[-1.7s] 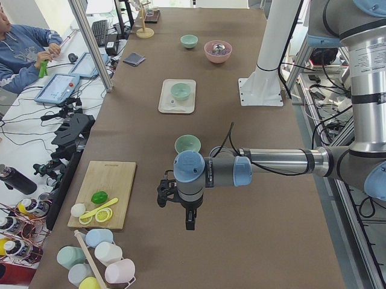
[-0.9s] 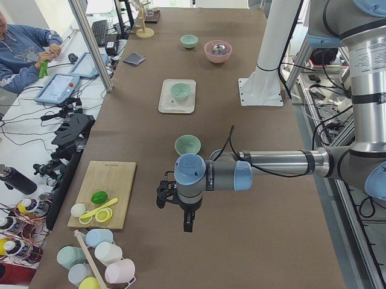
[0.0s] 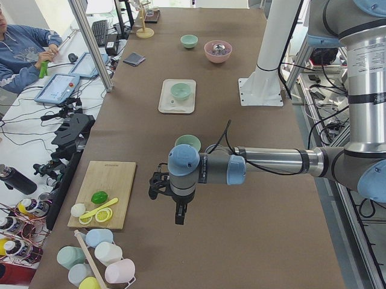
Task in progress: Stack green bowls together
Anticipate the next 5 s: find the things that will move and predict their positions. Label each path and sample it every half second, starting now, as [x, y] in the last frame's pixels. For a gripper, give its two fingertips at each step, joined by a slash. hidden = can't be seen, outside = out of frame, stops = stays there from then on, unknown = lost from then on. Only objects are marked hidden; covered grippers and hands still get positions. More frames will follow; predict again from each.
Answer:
green bowl: [189, 42] [189, 42] [189, 42] [189, 42] [189, 42] [189, 42] [189, 42] [186, 42] [183, 43] [180, 44] [174, 48]
robot's left gripper: [181, 220]/[185, 197] [171, 202]/[175, 180] [161, 179]/[164, 161] [160, 171]/[164, 155] [160, 166]/[163, 151] [161, 166]/[164, 150] [162, 164]/[165, 148] [163, 163]/[165, 147] [164, 162]/[167, 147] [171, 160]/[174, 146] [176, 162]/[179, 147]
robot's right gripper: [193, 5]/outside [191, 9]/[191, 5] [184, 19]/[184, 14] [183, 28]/[183, 23] [185, 34]/[185, 28] [187, 36]/[186, 31] [188, 38]/[187, 34] [188, 39]/[188, 37] [187, 39]/[187, 38] [179, 40]/[179, 40] [173, 43]/[173, 43]

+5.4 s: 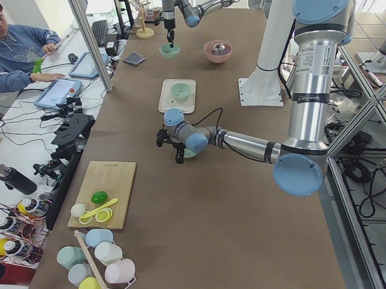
green bowl: [188, 146] [187, 146] [187, 143] [186, 136] [184, 126] [183, 116] [183, 114] [183, 113] [183, 110] [183, 107] [181, 96]
green bowl: [169, 51] [169, 56] [169, 62] [171, 68] [173, 74] [176, 80] [178, 83] [180, 85] [180, 88] stops
robot's left gripper: [182, 162]/[185, 149] [185, 161]/[187, 154] [186, 156]/[186, 155] [184, 148]/[185, 148] [182, 135]/[182, 134] [182, 128]/[182, 127] [182, 126]/[182, 126] [182, 125]/[182, 125] [182, 124]/[182, 124] [182, 120]/[182, 120] [178, 100]/[178, 100]
robot's right gripper: [171, 48]/[171, 47] [171, 52]/[172, 52] [172, 58]/[172, 57] [174, 64]/[174, 64] [177, 70]/[177, 70] [178, 77]/[178, 77] [180, 80]/[180, 80] [182, 81]/[182, 81] [183, 82]/[184, 82] [181, 80]/[185, 75] [174, 59]/[179, 56]

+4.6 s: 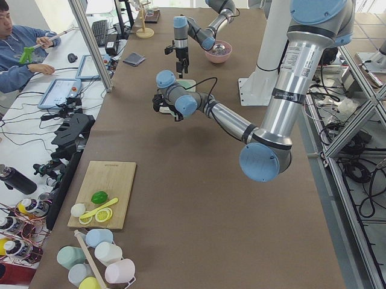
green bowl: [183, 107] [181, 95] [180, 86] [180, 87] [180, 89] [180, 89] hidden hidden hidden hidden [180, 89]
robot's left gripper: [182, 118]/[182, 118] [178, 98]/[178, 97] [182, 90]/[182, 90] [183, 90]/[183, 90] [182, 90]/[182, 90] [182, 91]/[182, 90] [180, 95]/[180, 88] [177, 96]/[177, 84] [178, 110]/[180, 96] [174, 149]/[181, 134] [171, 194]/[181, 177]
robot's right gripper: [180, 78]/[185, 73] [173, 56]/[178, 53] [172, 43]/[175, 40] [173, 39]/[176, 35] [173, 39]/[176, 35] [173, 39]/[176, 35] [173, 39]/[176, 35] [172, 35]/[175, 32] [174, 26]/[175, 22] [178, 17]/[178, 13] [182, 12]/[181, 8]

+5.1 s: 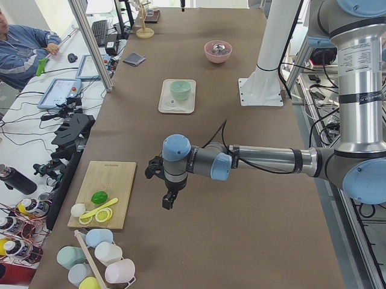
robot's left gripper: [170, 205]/[181, 187] [174, 223]/[182, 202] [174, 215]/[180, 193] [178, 216]/[182, 193] [180, 215]/[180, 192] [180, 215]/[179, 193] [177, 215]/[178, 192] [178, 216]/[178, 193] [179, 217]/[179, 194] stops

